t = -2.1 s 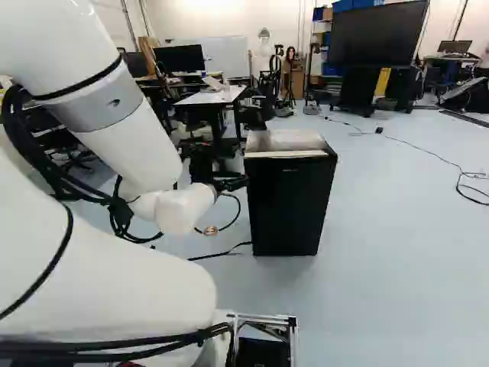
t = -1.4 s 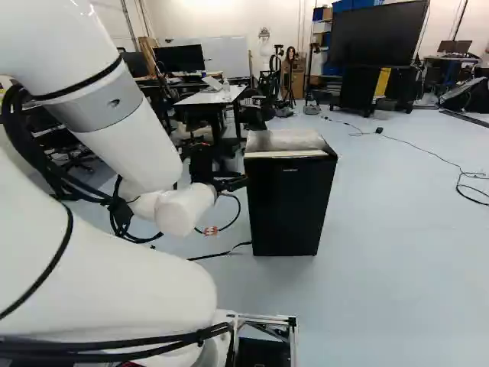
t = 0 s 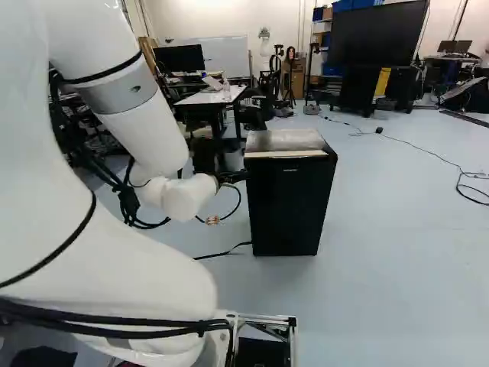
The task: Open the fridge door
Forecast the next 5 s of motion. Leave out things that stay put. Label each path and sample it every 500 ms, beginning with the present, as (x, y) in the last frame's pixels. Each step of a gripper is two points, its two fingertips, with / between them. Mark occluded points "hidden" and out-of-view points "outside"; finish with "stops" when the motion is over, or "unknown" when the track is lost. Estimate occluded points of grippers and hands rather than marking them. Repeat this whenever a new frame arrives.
robot's right gripper: (211, 170)/(244, 170) (208, 166)/(240, 167) (206, 164)/(236, 168) (206, 163)/(236, 170) (208, 162)/(235, 172) (210, 160)/(234, 174) (214, 161)/(234, 178) (219, 165)/(236, 183) (226, 166)/(239, 185) (231, 164)/(242, 184) (233, 162)/(244, 182)

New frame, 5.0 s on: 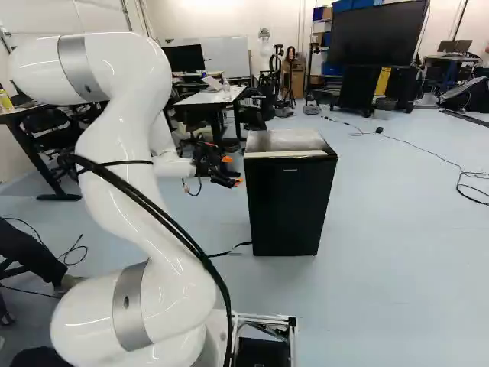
black mini fridge door: (288, 206) (288, 206) (288, 206) (289, 208) (290, 213) (296, 220) (308, 229) (319, 234) (326, 236) stops
robot's right gripper: (233, 162)/(244, 182) (238, 161)/(249, 181) (244, 161)/(254, 182) (251, 165)/(260, 187) (258, 175)/(265, 199) (267, 189)/(269, 217) (275, 208)/(269, 241) (277, 209)/(270, 242) (292, 205)/(282, 237) (308, 203)/(295, 234) (324, 198)/(311, 229)

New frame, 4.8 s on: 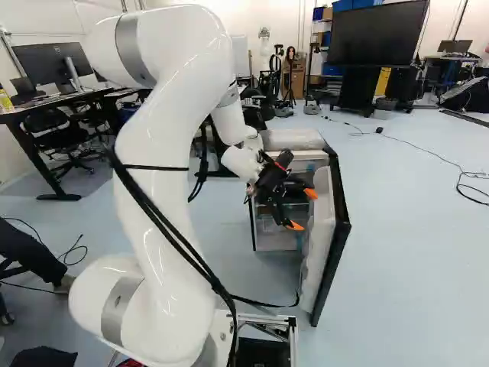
black mini fridge door: (326, 236) (335, 236) (345, 236) (359, 236) stops
robot's right gripper: (317, 200)/(304, 231) (334, 195)/(321, 225) (350, 193)/(336, 224) (367, 193)/(351, 224) (368, 196)/(353, 228) (355, 194)/(348, 227) (335, 189)/(336, 221) (314, 186)/(322, 215) (294, 185)/(308, 211) (283, 185)/(300, 208) (281, 183)/(299, 207)

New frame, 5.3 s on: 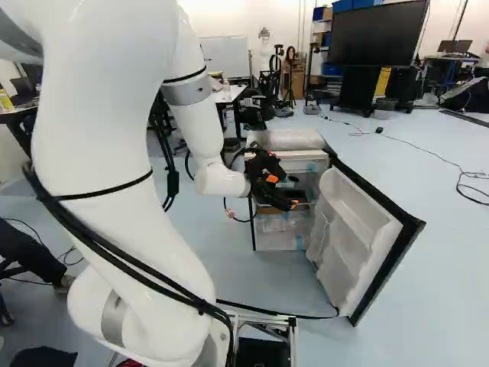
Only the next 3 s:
robot's right gripper: (277, 181)/(297, 203) (268, 177)/(291, 196) (252, 172)/(279, 187) (233, 171)/(264, 179) (220, 173)/(253, 177) (212, 175)/(246, 176) (210, 175)/(244, 176)

